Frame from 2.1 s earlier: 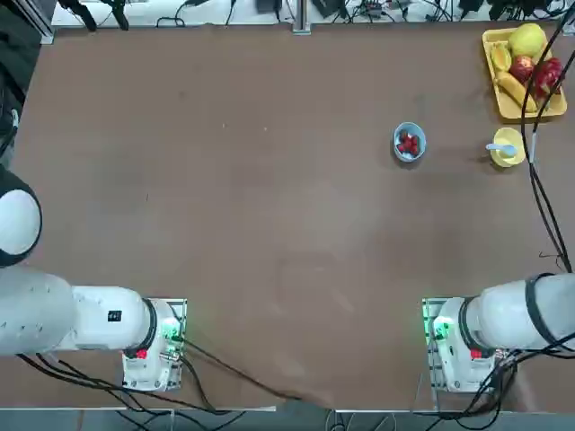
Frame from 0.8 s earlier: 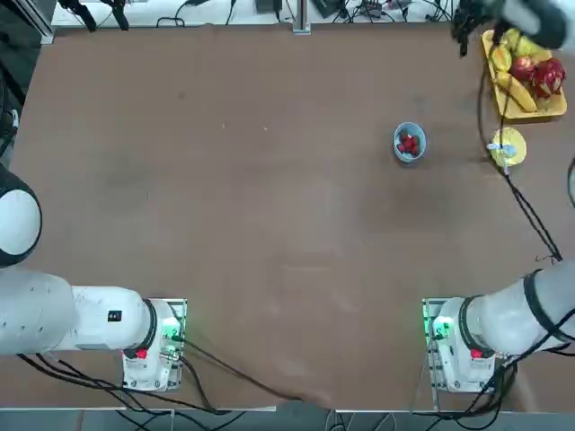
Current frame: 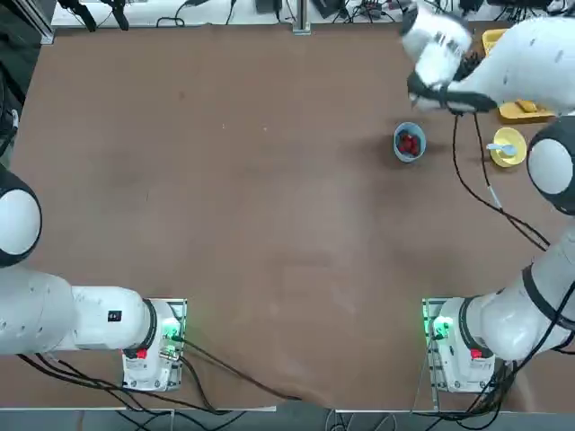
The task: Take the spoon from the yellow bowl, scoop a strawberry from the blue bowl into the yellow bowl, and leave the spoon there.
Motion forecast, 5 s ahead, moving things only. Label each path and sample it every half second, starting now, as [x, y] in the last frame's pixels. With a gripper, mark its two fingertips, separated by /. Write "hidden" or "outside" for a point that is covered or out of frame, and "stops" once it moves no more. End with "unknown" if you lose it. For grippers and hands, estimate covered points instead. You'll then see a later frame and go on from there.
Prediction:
right gripper: [476, 93]/[482, 89] [482, 123]/[487, 115] [483, 132]/[487, 123] [484, 142]/[488, 130] [485, 151]/[488, 138] stops

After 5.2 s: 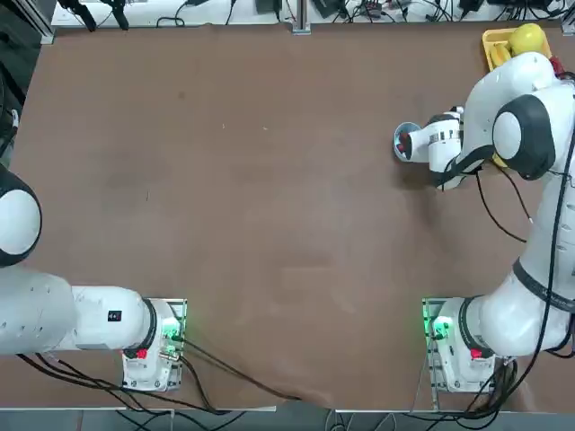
light blue spoon: hidden hidden hidden hidden hidden hidden hidden hidden hidden [491, 109] [456, 107]
right gripper: [489, 152]/[491, 142] [489, 151]/[491, 143] [489, 150]/[491, 144] [489, 149]/[491, 145] [489, 149]/[491, 145] [489, 149]/[491, 145] [488, 145]/[490, 141] [487, 140]/[490, 136] [482, 120]/[486, 116] [477, 101]/[482, 97] [449, 94]/[455, 92]

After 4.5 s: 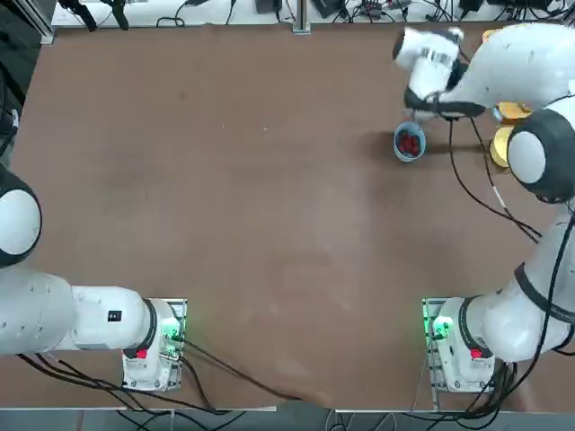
light blue spoon: [491, 109] [456, 107] [418, 105] [413, 105] [409, 106] [409, 113] [409, 125] [409, 130] stops
right gripper: [477, 101]/[482, 97] [449, 94]/[455, 92] [420, 92]/[428, 91] [418, 92]/[425, 93] [416, 93]/[423, 95] [416, 101]/[423, 104] [417, 112]/[425, 113] [418, 116]/[426, 116] stops

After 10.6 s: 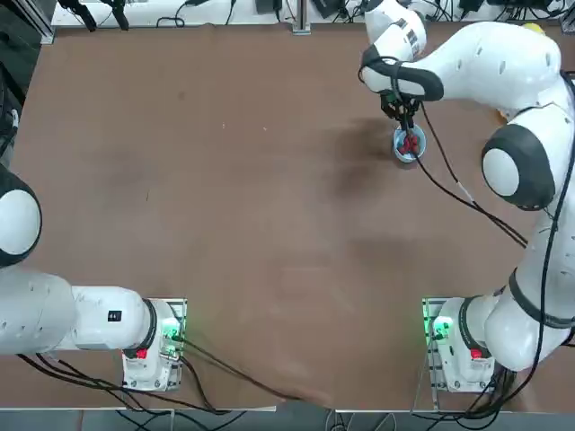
right gripper: [403, 127]/[411, 126] [400, 128]/[407, 127] [397, 129]/[403, 127] [394, 130]/[400, 128] [392, 132]/[397, 129] [391, 133]/[396, 129] stops

